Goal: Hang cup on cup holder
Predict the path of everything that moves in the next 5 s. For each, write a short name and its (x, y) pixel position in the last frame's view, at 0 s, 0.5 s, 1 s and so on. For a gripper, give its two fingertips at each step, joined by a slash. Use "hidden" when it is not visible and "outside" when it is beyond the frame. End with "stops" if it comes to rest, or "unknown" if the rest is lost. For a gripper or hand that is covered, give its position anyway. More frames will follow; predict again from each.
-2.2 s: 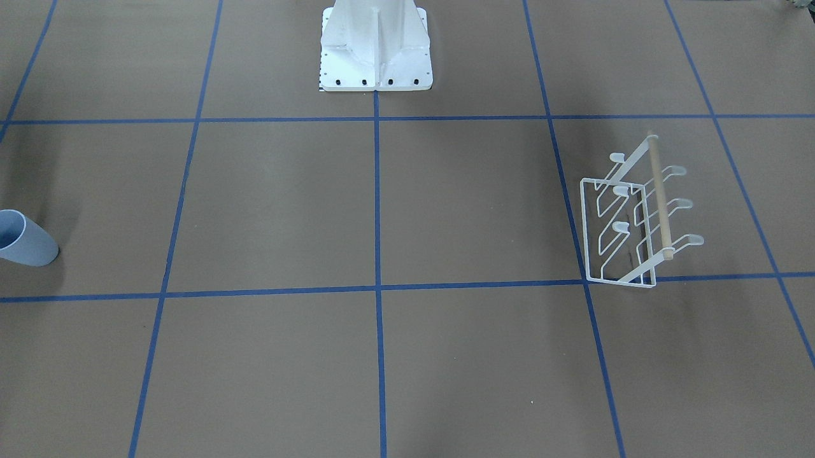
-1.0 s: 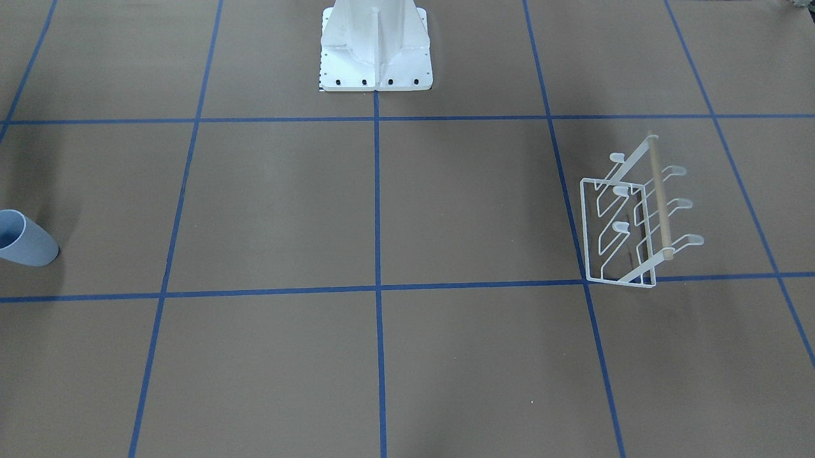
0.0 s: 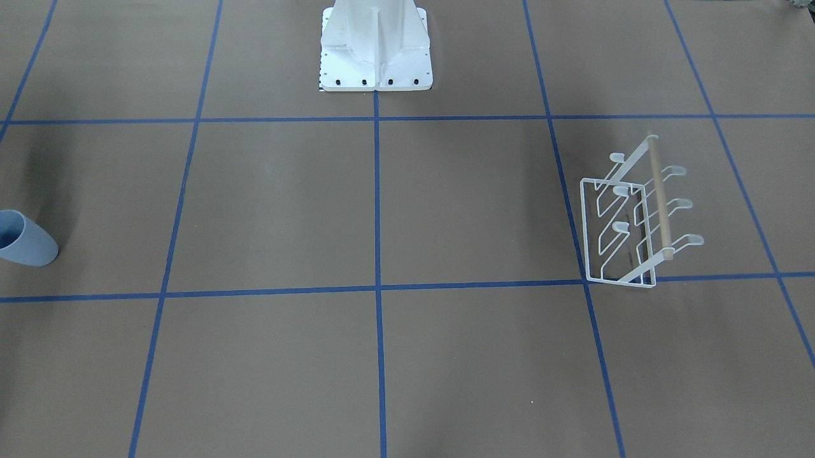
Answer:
light blue cup: (24, 238) (24, 238) (24, 238) (34, 226) (46, 211) (60, 194) (107, 153) (170, 117) (228, 81) (264, 46) (299, 10)
robot's left gripper: outside outside outside outside outside outside outside (735, 172)/(715, 160) (632, 146)/(626, 127) (481, 101)/(472, 72) (410, 37)/outside
robot's right gripper: outside outside outside outside outside (35, 201)/(33, 202) (73, 171)/(71, 173) (142, 136)/(141, 138) (235, 86)/(233, 88) (264, 52)/(264, 55) (281, 22)/(281, 25)

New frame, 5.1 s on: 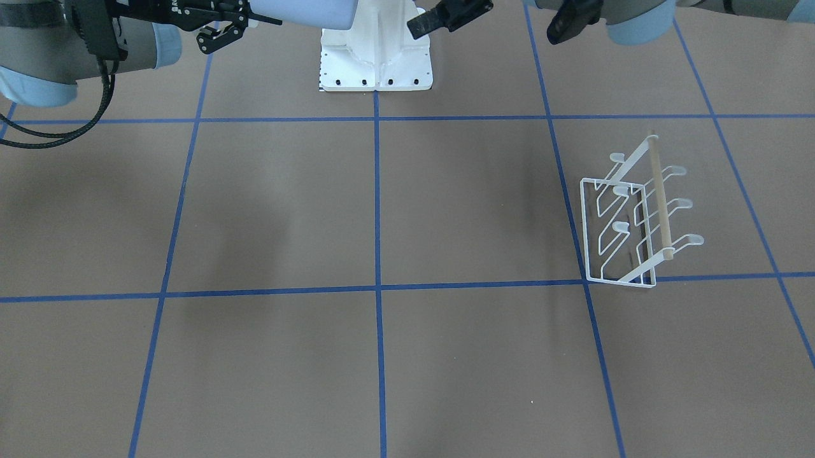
light blue cup: (304, 5) hidden hidden hidden hidden hidden hidden hidden hidden hidden (402, 43)
robot's left gripper: (402, 29)/outside (379, 3)/outside outside outside outside outside outside outside outside outside (417, 42)/(401, 11)
robot's right gripper: (284, 18)/(284, 22) outside outside outside/(285, 3) (285, 1)/(286, 5) outside/(290, 2) outside/(293, 2) outside/(294, 11) outside/(276, 40) (210, 10)/(216, 80) (91, 120)/(80, 181)

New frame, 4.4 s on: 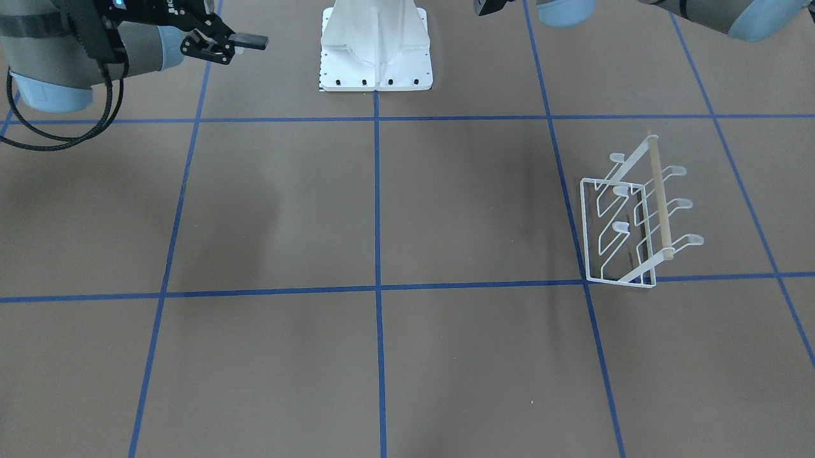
light blue cup: hidden hidden (431, 58) (512, 99) (582, 135) (638, 165) (656, 193) (638, 216) (633, 226) (634, 235) (624, 240)
robot's left gripper: outside (402, 28)/outside (476, 74)/(455, 48) (558, 110)/(528, 92) (620, 129)/(583, 119) (679, 152)/(636, 148) (706, 195)/(659, 198) (669, 209)/(624, 212) (662, 217)/(618, 220) (664, 231)/(622, 234) (657, 231)/(616, 234)
robot's right gripper: outside/(238, 66) (121, 92)/(116, 155) (3, 197)/outside outside outside outside outside stops

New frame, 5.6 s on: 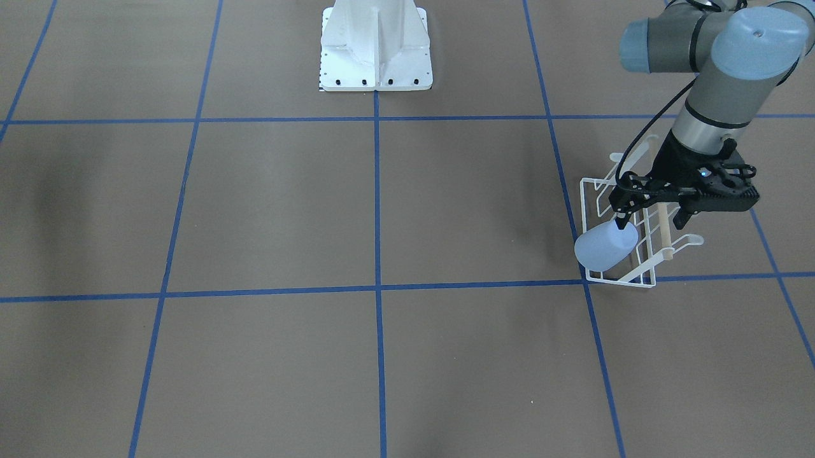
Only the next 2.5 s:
robot's left gripper: (671, 225)/(619, 226) (778, 210)/(721, 207) outside outside outside outside

